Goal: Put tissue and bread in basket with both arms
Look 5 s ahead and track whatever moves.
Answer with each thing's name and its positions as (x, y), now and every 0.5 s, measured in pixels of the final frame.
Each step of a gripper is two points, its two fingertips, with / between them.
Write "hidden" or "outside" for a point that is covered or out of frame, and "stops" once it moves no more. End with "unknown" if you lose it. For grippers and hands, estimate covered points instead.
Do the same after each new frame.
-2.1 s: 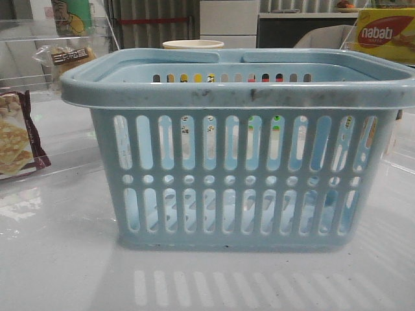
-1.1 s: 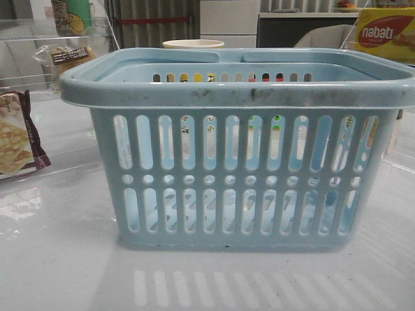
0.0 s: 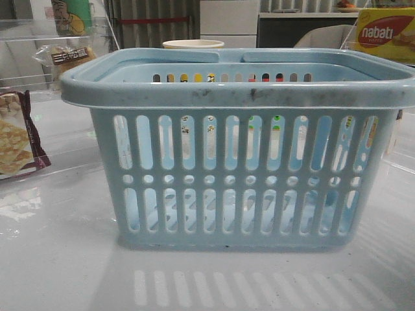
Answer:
black tissue pack: hidden hidden hidden hidden hidden (373, 1) (299, 58) (294, 132) (289, 206) (289, 210) (289, 210)
bread in clear wrapper: (69, 64) (69, 64) (69, 64) (69, 64) (69, 64) (69, 64) (69, 64) (69, 64) (69, 64) (71, 62) (119, 39)
left gripper: outside outside outside outside outside outside outside outside (19, 0)/(20, 33) (78, 24)/(73, 54) outside

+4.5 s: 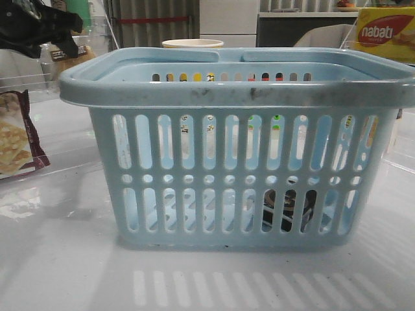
bread in clear wrapper: (71, 62) (120, 38) (170, 15) (203, 25) (208, 92) (214, 158) (216, 187) stops

